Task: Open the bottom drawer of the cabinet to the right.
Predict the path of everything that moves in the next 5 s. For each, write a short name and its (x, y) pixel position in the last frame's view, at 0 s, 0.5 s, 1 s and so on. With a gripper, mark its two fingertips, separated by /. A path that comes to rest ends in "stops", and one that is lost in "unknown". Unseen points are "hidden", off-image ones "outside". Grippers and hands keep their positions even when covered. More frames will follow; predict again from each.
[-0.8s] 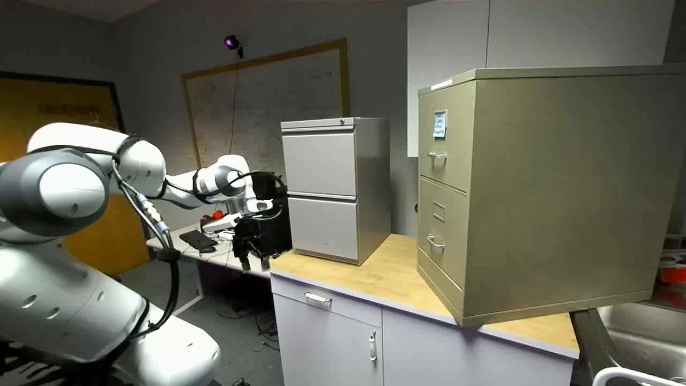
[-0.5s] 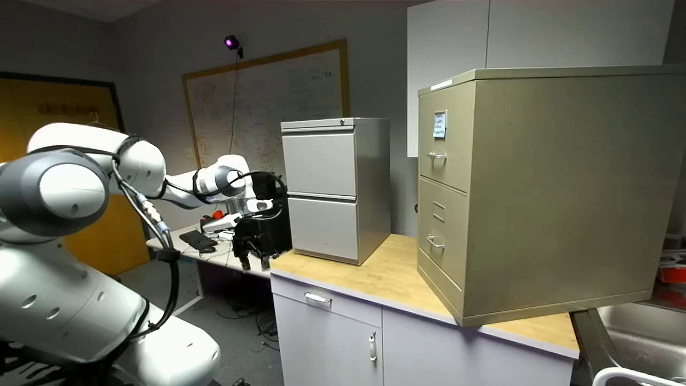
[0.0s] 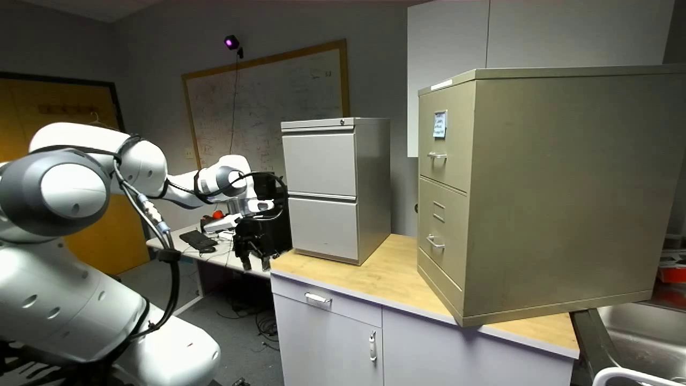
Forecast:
gripper: (267, 267)/(250, 268) (304, 258)/(288, 257) (352, 241)/(340, 235) (380, 247)/(372, 233) (392, 248)/(391, 228) (404, 242)/(410, 220) (418, 251)/(425, 230) (427, 253)/(435, 232) (422, 260)/(430, 240) (424, 260)/(433, 242) (430, 256)/(443, 241)

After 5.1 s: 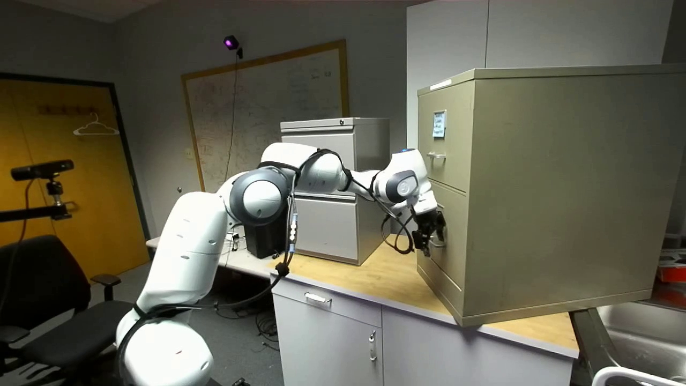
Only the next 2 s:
gripper: (429, 255)/(442, 241) (425, 245)/(432, 229) (424, 245)/(430, 228) (432, 250)/(440, 232) (430, 252)/(440, 233)

